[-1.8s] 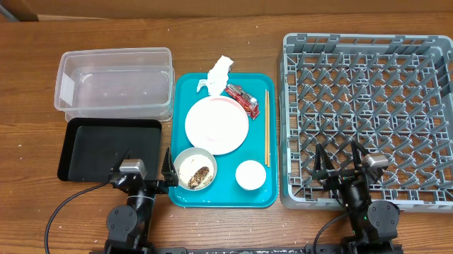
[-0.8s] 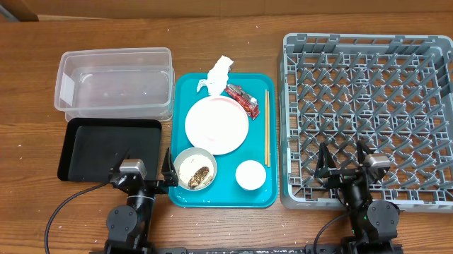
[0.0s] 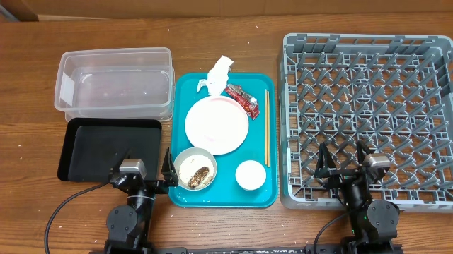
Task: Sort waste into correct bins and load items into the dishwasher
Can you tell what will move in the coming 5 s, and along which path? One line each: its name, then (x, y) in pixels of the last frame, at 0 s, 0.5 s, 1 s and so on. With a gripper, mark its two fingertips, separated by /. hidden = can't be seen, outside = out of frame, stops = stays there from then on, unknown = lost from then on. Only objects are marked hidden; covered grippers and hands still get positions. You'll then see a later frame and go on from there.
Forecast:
white cup: (251, 175) (251, 175) (251, 175) (251, 175) (251, 175) (251, 175) (252, 152) (246, 137) (238, 125) (254, 132) (277, 144)
robot's left gripper: (132, 151)/(168, 150) (132, 151)/(168, 150) (140, 148)/(175, 150) (147, 146)/(182, 154) (176, 124)/(208, 129) (227, 167)/(250, 177) (240, 162)/(240, 162) (233, 119)/(233, 119) (236, 122)/(236, 122) (221, 129)/(236, 126) (207, 136)/(231, 137)
robot's right gripper: (323, 144)/(358, 141) (323, 144)/(358, 141) (319, 144)/(353, 141) (320, 148)/(350, 138) (309, 124)/(341, 129) (303, 123)/(334, 129) (304, 124)/(333, 131) (276, 130)/(291, 115) (245, 136)/(249, 123) (285, 138)/(300, 135) (307, 162)/(329, 166)

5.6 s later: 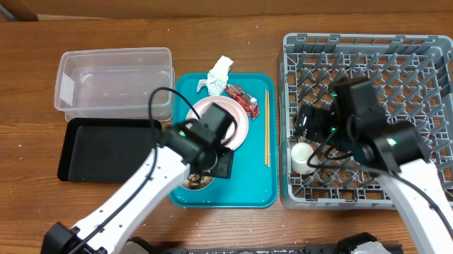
grey bowl: (195, 169) (181, 165) (166, 161) (146, 155) (135, 149) (127, 143) (142, 125) (166, 123) (191, 147) (202, 176) (202, 176)
pile of white rice: (195, 170) (180, 167) (163, 164) (140, 163) stops
brown food scrap: (199, 177) (184, 174) (167, 170) (143, 167) (127, 164) (113, 162) (112, 161) hidden hidden (111, 161) (111, 161)
robot's left gripper: (206, 167)/(227, 169) (208, 169)/(217, 169) (209, 175)/(209, 175) (158, 147)/(159, 147) (142, 136)/(142, 136) (117, 135)/(117, 135) (125, 125)/(125, 125) (182, 120)/(182, 120) (219, 158)/(219, 158) (211, 169)/(234, 173) (232, 91)/(263, 96)
robot's right gripper: (294, 117)/(329, 125) (288, 112)/(322, 118) stops

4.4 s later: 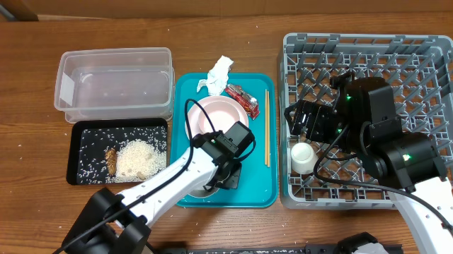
red wrapper: (243, 100) hidden hidden hidden (122, 89) (110, 90) (101, 90) stops
crumpled white napkin: (217, 76) (217, 76) (217, 76) hidden (217, 76) (217, 76) (217, 76) (208, 77) (147, 84) (132, 89) (134, 93)
small pink bowl: (219, 121) (220, 119) (213, 130) stops
robot's left gripper: (218, 180)/(225, 182) (227, 97)/(260, 101) (241, 102)/(259, 105) (250, 95)/(250, 95) (158, 80)/(158, 80) (171, 54)/(199, 52) (206, 73)/(227, 78) (212, 83)/(212, 84) (130, 62)/(135, 61) (108, 91)/(131, 83) (70, 161)/(119, 143)
robot's right gripper: (286, 113)/(321, 120) (286, 114)/(320, 120) (284, 116)/(318, 123) (284, 116)/(319, 123) (284, 117)/(319, 124) (284, 117)/(319, 124) (284, 117)/(319, 124) (284, 117)/(319, 124) (284, 116)/(319, 123) (284, 116)/(317, 120) (235, 129)/(262, 127)

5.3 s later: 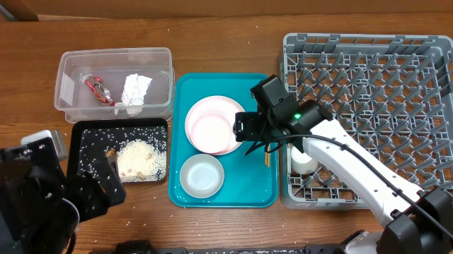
small pink bowl: (211, 132) (211, 132) (211, 132) (211, 132) (211, 132) (211, 132) (211, 132) (211, 132) (211, 132) (212, 132) (235, 122)
robot's left gripper: (63, 180)/(115, 161) (63, 179)/(115, 161) (63, 179)/(115, 161) (63, 195)/(116, 177) (75, 156)/(123, 145) (127, 158)/(165, 160) (136, 157)/(171, 160) stops
robot's right gripper: (235, 131)/(263, 130) (235, 126)/(260, 126) (231, 127)/(264, 126) (232, 127)/(265, 126) (232, 127)/(265, 126) (232, 127)/(265, 126) (232, 127)/(265, 126) (222, 122)/(252, 121) (216, 134)/(240, 131) (227, 130)/(235, 130) (244, 126)/(245, 126)

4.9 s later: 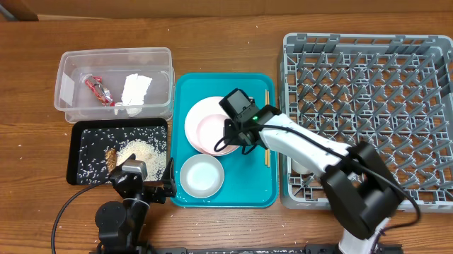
small pink bowl: (216, 133) (312, 81) (396, 95) (378, 97) (374, 99) (377, 98) (371, 96) (376, 95) (374, 94) (369, 95) (357, 102)
robot's right gripper: (237, 134)/(237, 134) (353, 97)/(354, 98) (404, 112)/(404, 112) (386, 108)/(386, 108) (384, 106)/(385, 106) (387, 107)/(388, 107) (383, 101)/(383, 101) (389, 95)/(389, 95) (386, 94)/(387, 94) (377, 98)/(379, 97) (346, 107)/(365, 103)

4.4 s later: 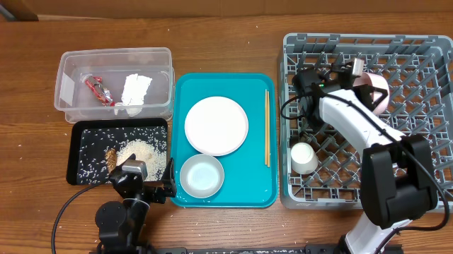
grey bowl: (202, 176) (202, 176) (202, 176) (202, 176) (203, 176) (205, 176) (210, 184) hidden hidden (401, 98) (374, 102)
small pink bowl: (372, 93) (360, 100) (348, 108) (338, 114) (338, 114) (338, 114) (338, 114) (338, 114) (338, 114) (338, 114) hidden
robot's right gripper: (385, 95)/(386, 95) (353, 108)/(369, 103) (273, 105)/(298, 106) (223, 155)/(243, 148) (223, 174)/(236, 163) (223, 175)/(229, 169) (230, 167)/(231, 166) (353, 89)/(353, 89) (426, 111)/(426, 111) (402, 111)/(402, 111) (373, 114)/(393, 118)

